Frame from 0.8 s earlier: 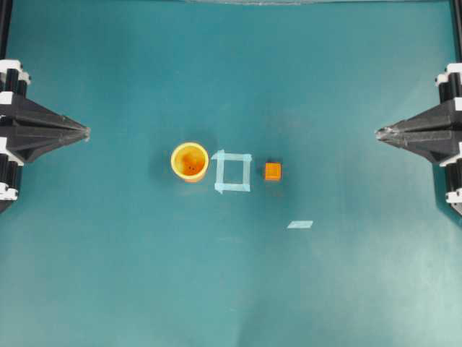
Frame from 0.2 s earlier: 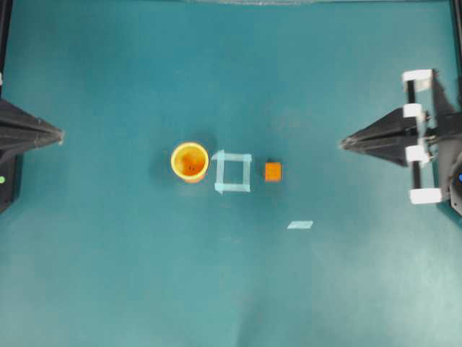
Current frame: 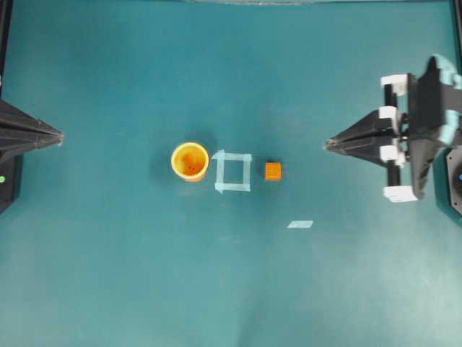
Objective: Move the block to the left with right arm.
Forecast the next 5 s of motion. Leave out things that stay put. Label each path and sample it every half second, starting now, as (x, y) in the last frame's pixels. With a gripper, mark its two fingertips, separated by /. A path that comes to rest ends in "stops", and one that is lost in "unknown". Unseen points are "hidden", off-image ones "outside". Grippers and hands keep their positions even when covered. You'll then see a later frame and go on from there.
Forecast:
orange block: (272, 171) (272, 171) (272, 171) (272, 169) (273, 167) (273, 169) (274, 174) (267, 169) (254, 162) (245, 154) (199, 145)
robot's right gripper: (328, 152)/(328, 135) (288, 169)/(289, 141) (268, 183)/(270, 144) (268, 188)/(269, 151) (269, 188)/(271, 152) (270, 188)/(272, 152) (269, 192)/(271, 151) (258, 185)/(260, 154) (244, 177)/(246, 143) (237, 172)/(240, 136) (185, 158)/(186, 120)

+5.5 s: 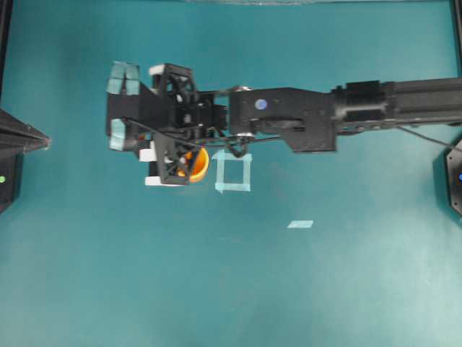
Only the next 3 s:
robot's right gripper: (125, 153)/(126, 114) (91, 153)/(93, 113) (73, 161)/(75, 121) (73, 164)/(75, 124) stops

